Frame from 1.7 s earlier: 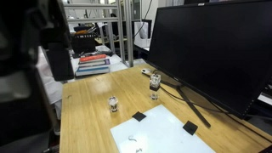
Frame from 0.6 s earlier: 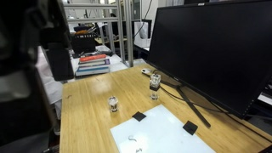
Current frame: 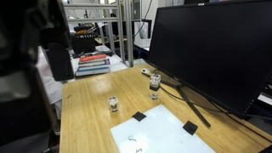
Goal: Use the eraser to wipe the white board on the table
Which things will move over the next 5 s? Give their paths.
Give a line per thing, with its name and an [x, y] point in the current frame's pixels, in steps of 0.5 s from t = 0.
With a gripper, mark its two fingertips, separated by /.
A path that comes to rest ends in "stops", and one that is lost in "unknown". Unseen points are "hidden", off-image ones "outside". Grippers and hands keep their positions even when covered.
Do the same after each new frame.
black two-finger gripper: [64, 82]/[26, 137] [64, 82]/[26, 137] [64, 82]/[26, 137] [65, 83]/[32, 135] [68, 85]/[61, 123] [71, 87]/[80, 116] [83, 91]/[99, 120] [104, 99]/[135, 127] [114, 104]/[154, 129] [127, 113]/[167, 135] [147, 134]/[189, 148]

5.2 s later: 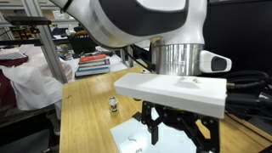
black two-finger gripper: [155, 143]/[199, 151] [156, 150]/[200, 151] outside outside outside outside outside outside outside outside outside

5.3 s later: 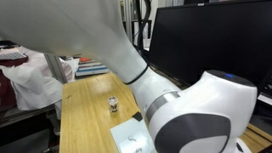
black whiteboard eraser: hidden hidden hidden hidden hidden hidden [137, 149] [135, 142] [132, 140] [129, 143] hidden
black two-finger gripper: outside outside outside outside outside [143, 151]/[156, 151] [133, 148]/[145, 151] [129, 140]/[142, 143] [126, 138]/[139, 140] [123, 140]/[136, 144] outside

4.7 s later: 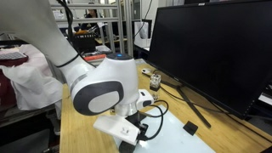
black whiteboard eraser: [128, 146] hidden hidden hidden hidden [136, 142] [134, 142] [130, 142] [125, 144] stops
black two-finger gripper: [122, 142]/[135, 147] outside outside outside outside [130, 139]/[142, 142] [128, 139]/[141, 142] [124, 140]/[137, 142] [119, 141]/[132, 143] stops

